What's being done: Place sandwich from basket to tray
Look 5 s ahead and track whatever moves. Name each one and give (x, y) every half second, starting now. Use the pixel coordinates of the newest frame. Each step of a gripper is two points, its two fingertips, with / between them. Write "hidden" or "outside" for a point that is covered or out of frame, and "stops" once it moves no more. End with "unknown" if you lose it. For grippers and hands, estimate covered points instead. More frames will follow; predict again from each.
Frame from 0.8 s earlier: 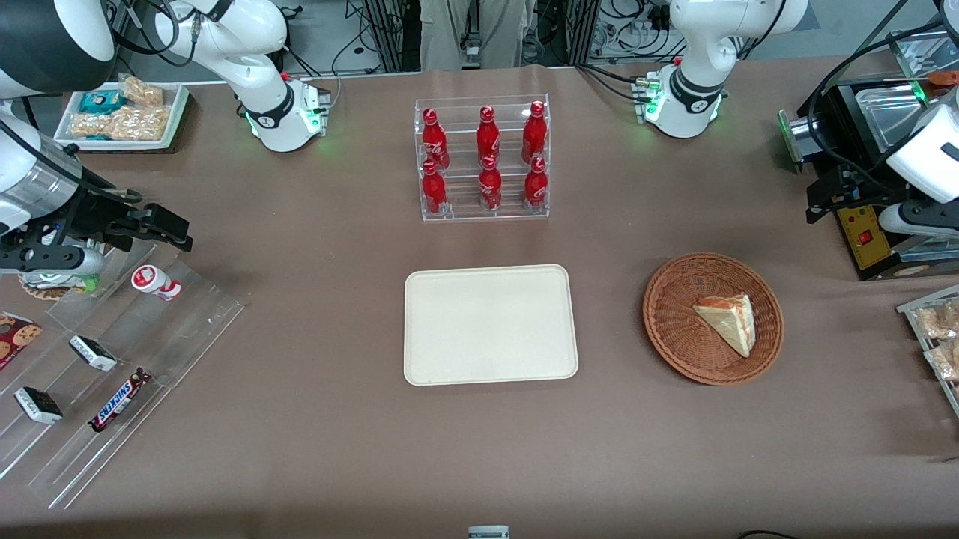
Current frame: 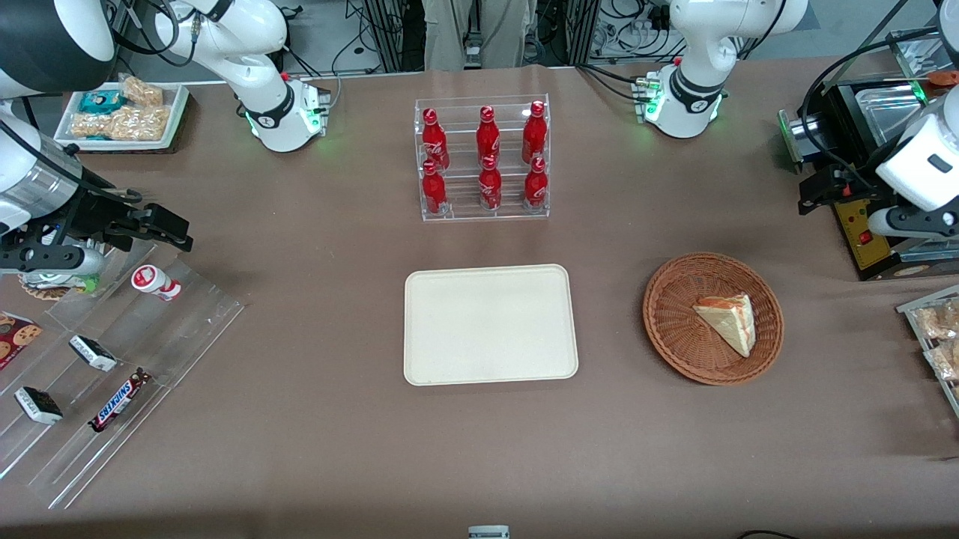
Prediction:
wrapped triangular sandwich: (728, 322) (728, 322) (728, 322) (728, 322) (720, 325) (660, 344) (604, 356) (558, 350) (512, 343) (485, 340) (485, 340)
gripper: (801, 210)/(864, 213) (763, 261)/(815, 262) (745, 299)/(787, 287) (734, 325)/(756, 294) (724, 324)/(737, 304) (699, 324)/(706, 317) (581, 340)/(587, 338) (507, 325)/(513, 324) (483, 320)/(492, 319) (487, 323)/(527, 317) (604, 315)/(653, 305)

